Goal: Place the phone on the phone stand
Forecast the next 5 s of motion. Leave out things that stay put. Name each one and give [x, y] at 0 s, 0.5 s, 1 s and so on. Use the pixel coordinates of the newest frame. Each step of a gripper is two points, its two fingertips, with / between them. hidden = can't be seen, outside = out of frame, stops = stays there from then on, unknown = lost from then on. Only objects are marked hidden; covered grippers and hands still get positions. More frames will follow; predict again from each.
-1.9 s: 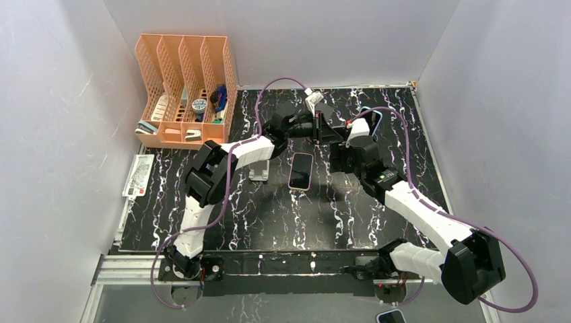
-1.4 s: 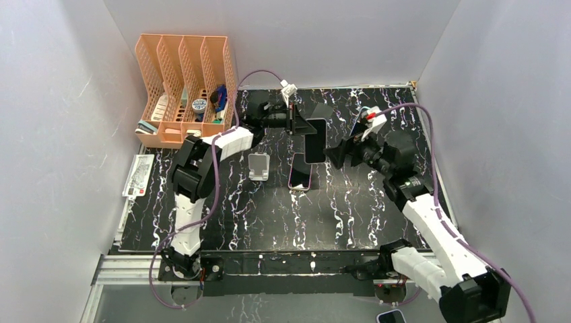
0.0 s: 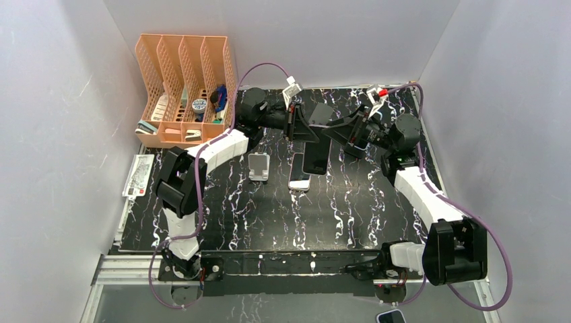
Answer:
black phone: [317, 150] [318, 150] [319, 149] [320, 149] [322, 149] [323, 151] [321, 142] [320, 117] [319, 102] [319, 104] [319, 108]
left gripper: [319, 141]/[318, 137] [321, 143]/[319, 139] [323, 146]/[321, 141] [321, 148]/[319, 143] [320, 150]/[318, 145] [321, 152]/[319, 147] [313, 141]/[311, 137] [298, 133]/[296, 129] [290, 133]/[289, 130] stops
right gripper: [321, 133]/[325, 126] [320, 133]/[323, 127] [318, 134]/[321, 127] [318, 132]/[322, 127] [318, 131]/[322, 126] [316, 132]/[319, 127] [313, 122]/[317, 117] [314, 98]/[318, 93] [315, 83]/[318, 79] [314, 85]/[318, 81] [314, 88]/[318, 85]

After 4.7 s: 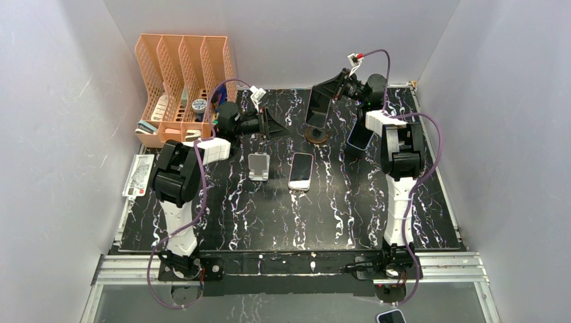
black phone: [319, 107] [319, 108] [319, 108] [319, 108] [319, 107] [320, 107] [320, 106] [320, 107] [322, 107] [326, 105] [331, 103]
right gripper: [314, 88]/[318, 85] [314, 89]/[318, 85] [314, 89]/[318, 86] [314, 89]/[318, 86] [315, 89]/[318, 85] [315, 89]/[319, 84] [316, 89]/[319, 84] [315, 89]/[319, 85] [317, 88]/[321, 84] [322, 87]/[325, 83] [327, 86]/[330, 82]

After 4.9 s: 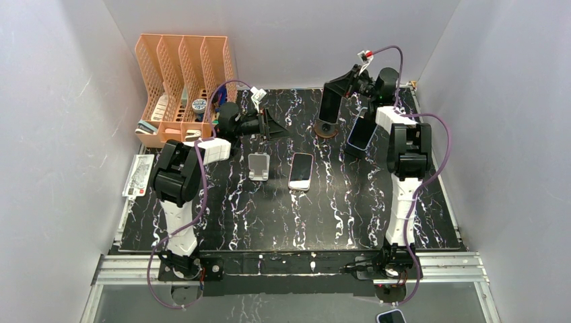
black phone: [330, 103] [334, 103] [338, 100] [340, 99] [340, 99] [340, 101] [340, 102] [349, 95] [360, 86] [367, 81] [366, 83]
left gripper: [290, 134]/[288, 130] [290, 135]/[288, 132] [290, 136]/[288, 133] [291, 137]/[289, 133] [291, 137]/[289, 134] [291, 137]/[289, 134] [294, 137]/[292, 134] [302, 131]/[301, 127] [313, 122]/[311, 118] [324, 117]/[322, 114] [328, 118]/[327, 115]
right gripper: [326, 86]/[329, 82] [331, 86]/[334, 81] [335, 82]/[339, 79] [338, 81]/[342, 77] [338, 81]/[342, 77] [337, 83]/[341, 79] [337, 84]/[341, 79] [347, 77]/[351, 72] [361, 68]/[364, 63] [369, 63]/[372, 58] [368, 65]/[371, 60]

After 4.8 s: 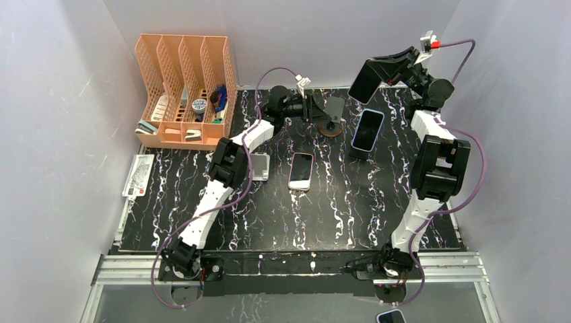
phone stand with round wooden base: [332, 116] [332, 116] [332, 116] [332, 114] [332, 114] [331, 114] [331, 114] [331, 114] [329, 117] [325, 117] [320, 122]
left gripper: [331, 120]/[329, 116] [323, 115]/[321, 112] [319, 113]/[317, 109] [327, 115]/[325, 112] [328, 116]/[326, 112] [328, 115]/[326, 112] [327, 115]/[325, 112] [325, 117]/[324, 113] [325, 122]/[323, 118] [322, 119]/[320, 114] [317, 119]/[315, 114]

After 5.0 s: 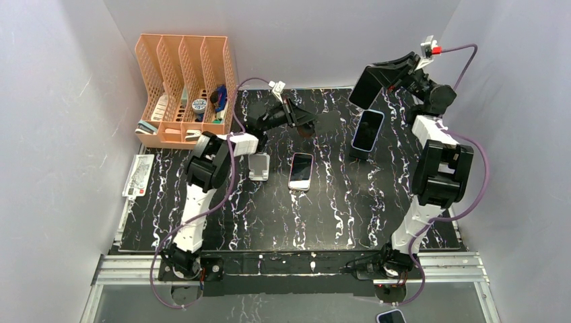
black phone: [367, 87] [373, 80] [375, 83] [376, 86] [375, 87] [371, 94] [360, 112] [349, 131] [342, 143] [338, 154] [335, 163]
phone stand with round wooden base: [319, 123] [332, 138] [349, 166] [351, 183] [343, 182] [336, 182] [334, 182] stops
left gripper: [317, 120]/[315, 115] [327, 135]/[326, 129] [347, 163]/[345, 157] [351, 179]/[351, 174] [340, 184]/[338, 178] [326, 184]/[326, 178] [312, 178]/[313, 169] [297, 172]/[300, 160] [290, 170]/[296, 157] stops
right gripper: [369, 69]/[373, 63] [376, 63]/[380, 56] [377, 64]/[382, 58] [378, 67]/[383, 61] [378, 68]/[382, 62] [372, 75]/[376, 69] [357, 93]/[361, 87] [341, 110]/[345, 106] [334, 123]/[338, 118] [330, 135]/[333, 131] [327, 144]/[331, 139]

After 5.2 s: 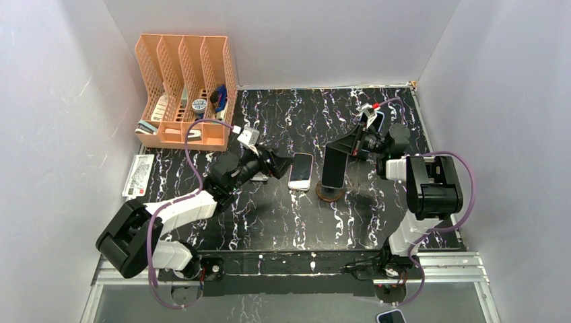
left gripper: [286, 171]/[294, 158] [286, 171]/[294, 158] [287, 172]/[294, 159] [290, 173]/[298, 161] [298, 171]/[304, 162] [302, 168]/[310, 163] [302, 165]/[312, 163] [300, 163]/[313, 163] [297, 162]/[313, 163] stops
right gripper: [327, 146]/[331, 142] [328, 147]/[332, 143] [330, 146]/[333, 141] [335, 142]/[337, 135] [347, 139]/[343, 131] [351, 131]/[345, 123] stops

